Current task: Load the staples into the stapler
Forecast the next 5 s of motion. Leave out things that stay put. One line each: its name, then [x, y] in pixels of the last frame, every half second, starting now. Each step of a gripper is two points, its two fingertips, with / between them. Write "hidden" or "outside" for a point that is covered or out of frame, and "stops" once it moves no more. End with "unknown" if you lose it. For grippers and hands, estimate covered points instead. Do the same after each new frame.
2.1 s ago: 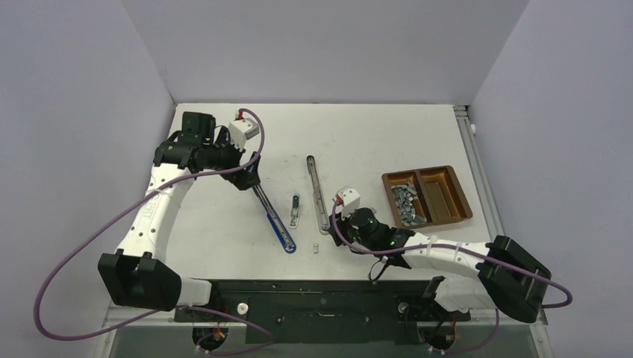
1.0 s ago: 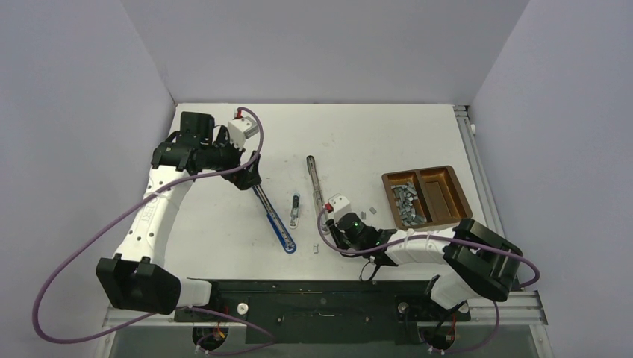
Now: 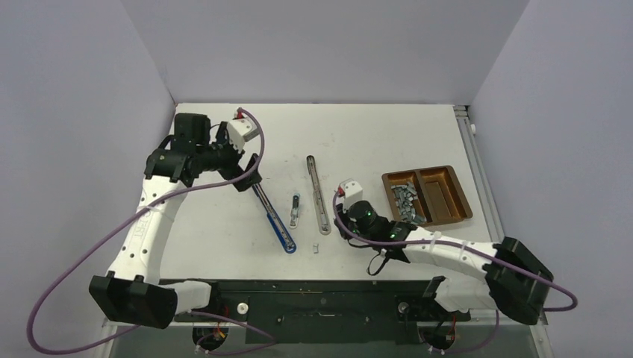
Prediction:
small grey staple strip: hidden [312, 183] [288, 173] [280, 171] [278, 173] [277, 175] [277, 175] [276, 177] [277, 179] [290, 193] [312, 220]
robot's left gripper: [243, 156]/[262, 178] [265, 151]/[270, 184] [272, 152]/[274, 171] [278, 163]/[277, 172] [279, 167]/[277, 172] [279, 169]/[278, 172] [278, 167]/[276, 172] [277, 167]/[275, 171] [277, 167]/[276, 169] [284, 178]/[283, 180] [324, 222]/[322, 224]
robot's right gripper: [335, 222]/[339, 220] [313, 179]/[315, 178] [290, 175]/[290, 175] [280, 171]/[279, 172] [278, 172]/[277, 173] [277, 173]/[276, 174] [277, 173]/[276, 174] [277, 173]/[276, 174] [277, 174]/[276, 175] [292, 167]/[297, 169] [331, 167]/[348, 168]

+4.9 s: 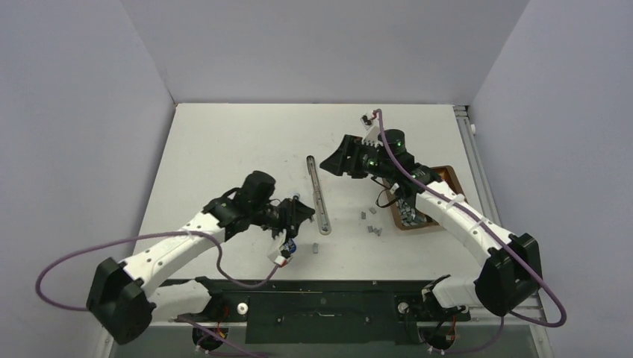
long silver stapler: [318, 195] [318, 195] [318, 195] [318, 195] [318, 195] [318, 195] [318, 195] [318, 195] [319, 194] [323, 191] [338, 192]
small grey staple strip: [312, 220] hidden hidden hidden [335, 243] stops
robot's left gripper: [314, 213]/[312, 214] [338, 239]/[334, 241] [337, 243]/[333, 243] [341, 241]/[332, 243] [353, 215]/[332, 220] [239, 121]/[260, 149] [215, 159]/[245, 168] [226, 185]/[254, 193] [229, 188]/[256, 196] [229, 184]/[256, 192] [229, 183]/[256, 191]
robot's right gripper: [321, 165]/[337, 166] [349, 168]/[366, 171] [358, 171]/[376, 174] [360, 172]/[379, 176] [363, 168]/[386, 175] [324, 221]/[351, 217] [314, 215]/[340, 209] [314, 203]/[336, 197] [314, 202]/[328, 198] [320, 196]/[329, 194] [335, 198]/[346, 196]

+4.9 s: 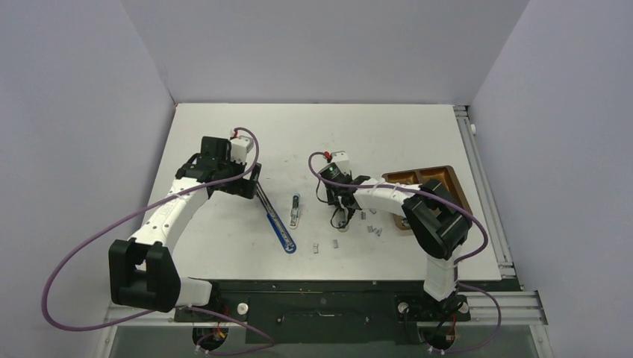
blue stapler: [273, 215] [273, 215] [273, 215] [273, 215] [273, 215] [273, 215] [273, 215] [273, 215] [273, 215] [276, 213] [291, 201]
small pale blue stapler: [295, 211] [295, 211] [295, 211] hidden hidden hidden hidden [319, 202] stops
robot's left gripper: [229, 183]/[256, 191] [229, 182]/[256, 191] [228, 182]/[255, 191] [227, 180]/[254, 189] [225, 179]/[253, 189] [226, 175]/[253, 185] [226, 173]/[253, 183] [214, 167]/[243, 172] [200, 166]/[230, 167] stops
robot's right gripper: [335, 198]/[344, 196] [325, 188]/[344, 185] [287, 199]/[309, 192] [282, 208]/[304, 201] [288, 215]/[305, 210] [308, 207]/[320, 204] [312, 202]/[331, 198] [274, 198]/[296, 190] [258, 221]/[277, 209] [274, 213]/[282, 209] [290, 200]/[298, 199]

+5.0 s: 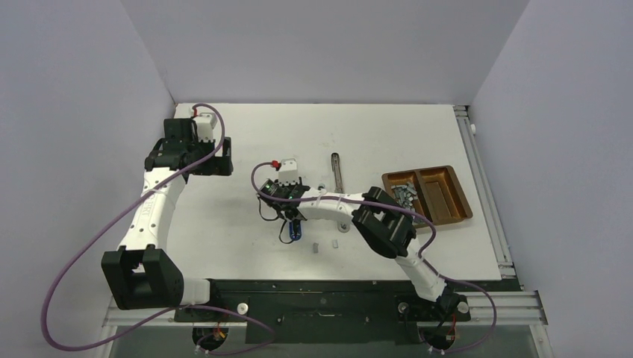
robot's right gripper: [290, 200]/[298, 199] [290, 201]/[306, 198] [304, 197]/[319, 194] [332, 233]/[350, 229] [330, 237]/[342, 234] [329, 241]/[340, 238] [330, 241]/[338, 239] [331, 243]/[338, 241] [332, 241]/[337, 240] [311, 211]/[315, 211] [305, 215]/[309, 215]

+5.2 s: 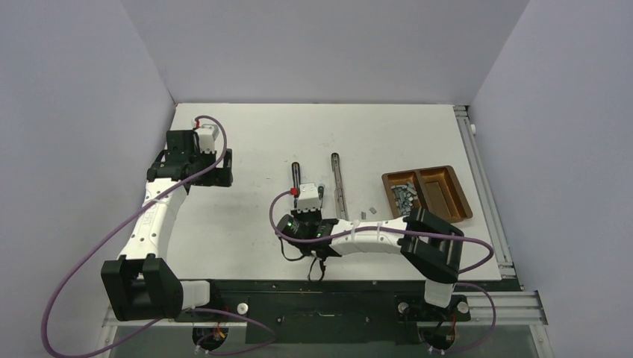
robot's right gripper: [307, 217]/[311, 216] [316, 219]/[320, 219] [329, 242]/[333, 241] [328, 243]/[337, 241] [329, 240]/[337, 238] [329, 243]/[335, 241] [326, 246]/[332, 243] [322, 245]/[326, 244] [337, 241]/[341, 240] stops

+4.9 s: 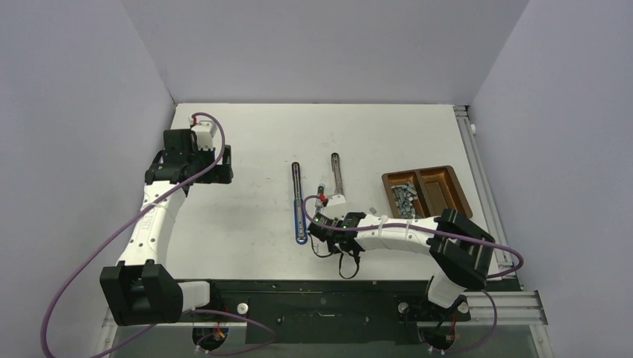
small grey staple strip: hidden hidden hidden hidden hidden hidden hidden hidden [286, 194] [276, 200] [272, 197]
robot's left gripper: [202, 172]/[232, 174] [202, 172]/[232, 174] [202, 172]/[232, 174] [201, 171]/[231, 174] [201, 171]/[231, 174] [201, 171]/[231, 174] [203, 170]/[233, 173] [235, 158]/[254, 187] [266, 172]/[273, 196] [273, 181]/[276, 193] [274, 188]/[274, 195]
robot's right gripper: [337, 244]/[341, 244] [334, 244]/[338, 243] [329, 244]/[333, 243] [330, 244]/[333, 243] [327, 246]/[342, 242] [332, 248]/[339, 246] [334, 248]/[338, 247] [304, 208]/[307, 207] [287, 201]/[289, 200] [277, 203]/[278, 204] [273, 200]/[274, 201]

